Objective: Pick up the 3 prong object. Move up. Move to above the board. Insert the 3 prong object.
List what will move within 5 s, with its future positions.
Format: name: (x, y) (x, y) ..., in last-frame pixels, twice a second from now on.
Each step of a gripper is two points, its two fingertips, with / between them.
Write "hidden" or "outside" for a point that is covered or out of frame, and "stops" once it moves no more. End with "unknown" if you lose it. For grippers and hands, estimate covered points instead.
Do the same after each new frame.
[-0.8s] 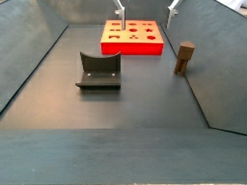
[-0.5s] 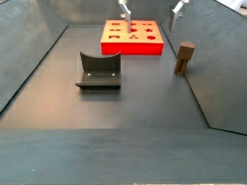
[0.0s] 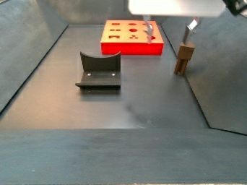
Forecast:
brown three-prong peg: (184, 58) (185, 58) (187, 58) (187, 56) (187, 55) (188, 50) (191, 36) (194, 25) hidden hidden hidden
gripper: (151, 42)/(182, 43) (169, 55)/(197, 56) (174, 57)/(201, 59) (180, 56)/(192, 57) (180, 55)/(192, 57) (180, 51)/(193, 52) (184, 40)/(197, 41) (186, 23)/(199, 24) (189, 4)/(203, 5) outside outside

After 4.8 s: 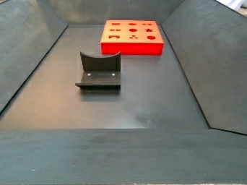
brown three-prong peg: hidden hidden hidden hidden hidden hidden (138, 1) (138, 5) (135, 14) (133, 22) (136, 22)
gripper: outside outside outside outside outside outside outside (132, 2)/(143, 3) (131, 17)/(141, 18) (128, 22)/(138, 23) (131, 22)/(141, 23)

